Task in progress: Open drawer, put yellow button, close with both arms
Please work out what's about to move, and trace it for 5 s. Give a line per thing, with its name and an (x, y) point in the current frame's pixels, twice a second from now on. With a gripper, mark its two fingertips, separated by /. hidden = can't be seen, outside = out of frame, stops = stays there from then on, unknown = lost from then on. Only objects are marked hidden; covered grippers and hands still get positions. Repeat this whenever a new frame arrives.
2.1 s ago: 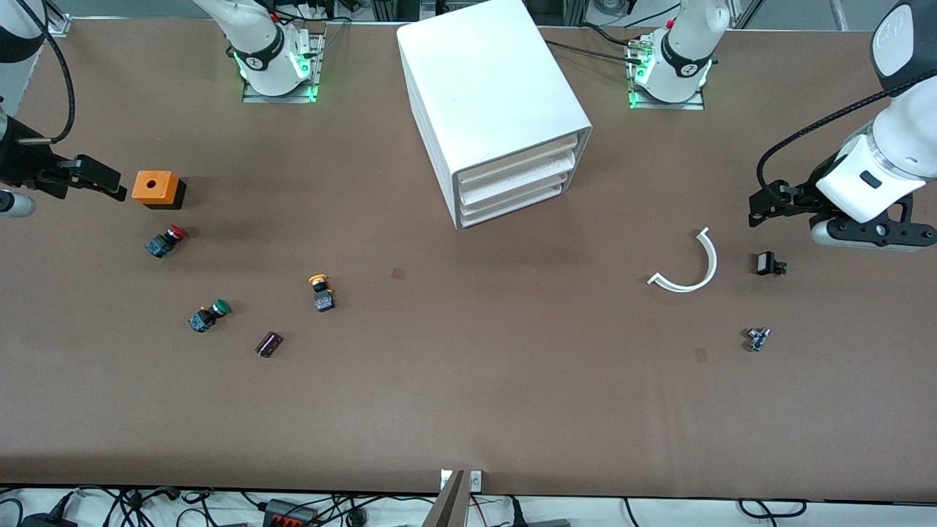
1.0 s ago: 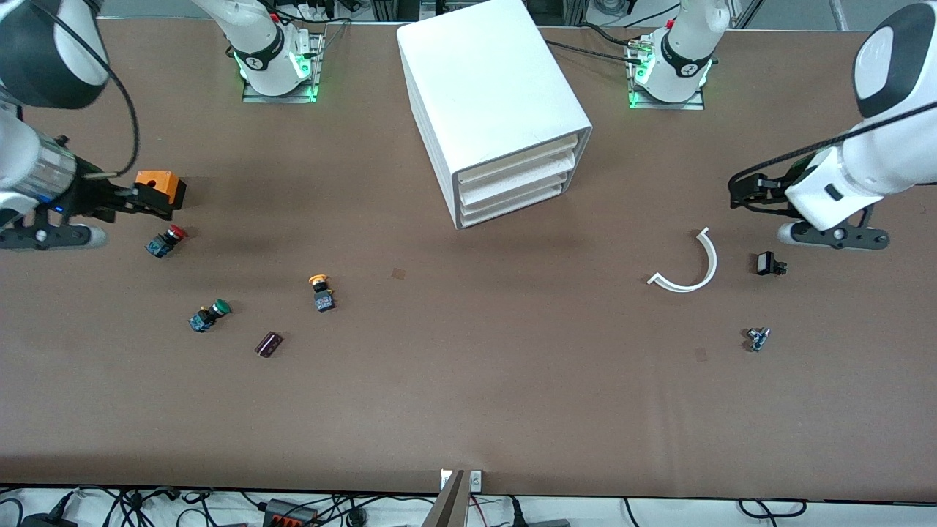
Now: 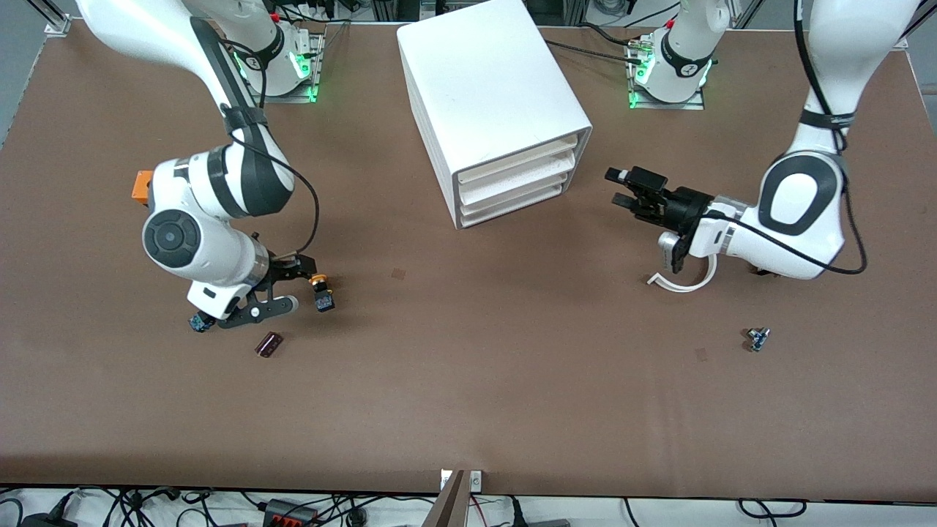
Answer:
yellow button: (322, 293) (322, 293) (322, 293) (322, 293) (321, 297) (348, 288) (386, 273) (460, 228) (514, 203) (527, 204) (531, 201)
white drawer: (518, 158) (518, 158) (518, 158) (518, 158) (523, 170) (528, 180) (533, 190) stops
robot's left gripper: (608, 174)/(614, 197) (561, 162)/(559, 183) (543, 147)/(541, 162) (535, 147)/(535, 151) (542, 167)/(542, 170) (559, 210)/(558, 213) (579, 217)/(577, 232) (608, 227)/(623, 236) (657, 247)/(695, 246) (689, 274)/(734, 271) (694, 288)/(739, 284)
robot's right gripper: (262, 287)/(305, 275) (292, 297)/(331, 286) (300, 297)/(337, 287) (305, 300)/(337, 291) (313, 302)/(329, 297) (297, 315)/(316, 308) (357, 281)/(379, 273) (456, 220)/(477, 212) (504, 206)/(525, 200) (518, 203)/(538, 200) (521, 201)/(540, 199)

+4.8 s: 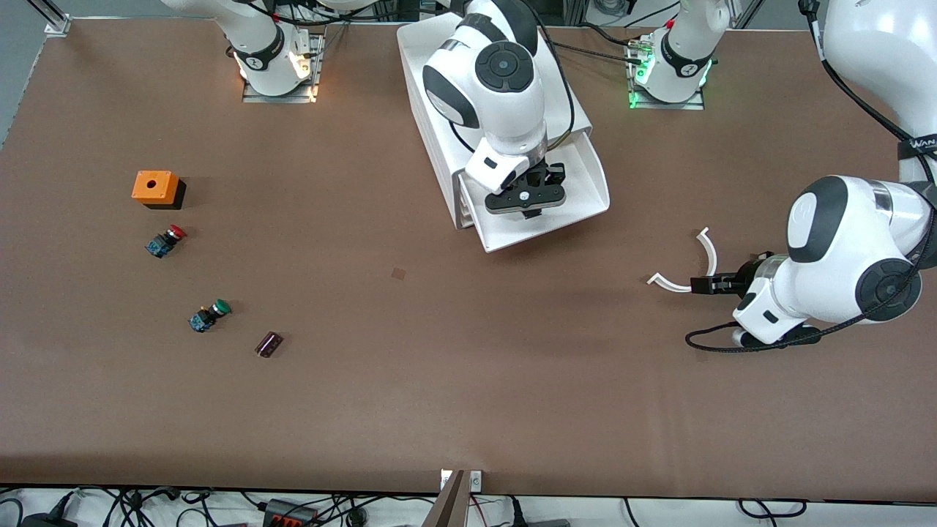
yellow button: (530, 202) (533, 201) hidden (530, 195) (527, 188) (516, 167) (508, 154) hidden hidden hidden hidden
white drawer: (534, 192) (534, 192) (534, 192) (534, 192) (532, 188) (525, 175) (521, 164) stops
robot's left gripper: (695, 283)/(740, 279) (694, 289)/(739, 285) (686, 290)/(730, 281) (610, 278)/(653, 264) (537, 252)/(576, 239) (514, 215)/(554, 205) (502, 195)/(542, 185) (498, 187)/(538, 178) (495, 183)/(535, 174) (518, 202)/(561, 195) (637, 249)/(688, 247)
robot's right gripper: (519, 203)/(539, 201) (515, 199)/(549, 195) (473, 215)/(524, 212) (323, 288)/(376, 286) (166, 329)/(220, 329) (95, 327)/(150, 330) (40, 290)/(99, 295) (25, 241)/(86, 246) (49, 216)/(107, 220) (53, 204)/(110, 207) (52, 203)/(110, 206)

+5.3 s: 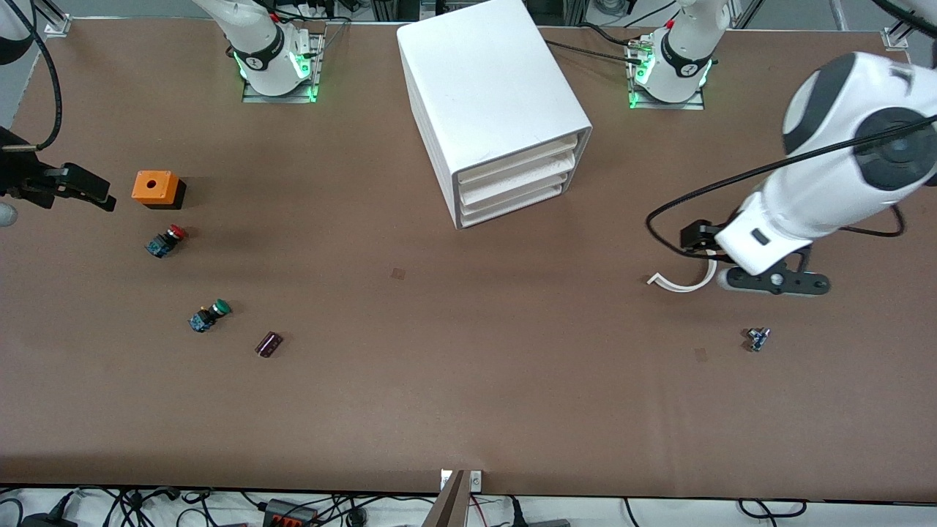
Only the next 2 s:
robot's left gripper: (691, 249)/(746, 254) (762, 237)/(820, 247) (761, 228)/(821, 234) stops

